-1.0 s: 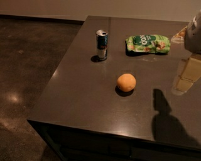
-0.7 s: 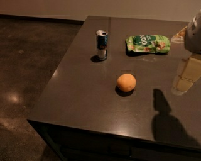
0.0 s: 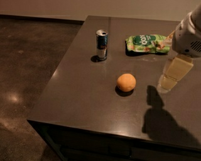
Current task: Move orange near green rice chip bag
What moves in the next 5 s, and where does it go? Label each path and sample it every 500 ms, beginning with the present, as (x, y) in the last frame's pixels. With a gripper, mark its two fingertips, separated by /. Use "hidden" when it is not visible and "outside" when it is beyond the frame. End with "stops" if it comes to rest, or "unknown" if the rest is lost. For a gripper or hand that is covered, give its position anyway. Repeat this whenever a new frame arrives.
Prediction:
orange: (126, 83) (126, 83) (126, 83) (127, 82) (128, 81) (128, 79) (131, 75) (134, 66) (140, 58) (145, 54) (148, 54)
robot gripper: (162, 90)/(160, 45) (144, 94)/(151, 51) (131, 97)/(140, 57) (123, 98)/(133, 62) (124, 94)/(131, 66) (124, 89)/(129, 70) (127, 83)/(131, 67) (130, 74)/(134, 59) (134, 64)/(139, 51) (139, 61)/(145, 49) (142, 60)/(147, 48)

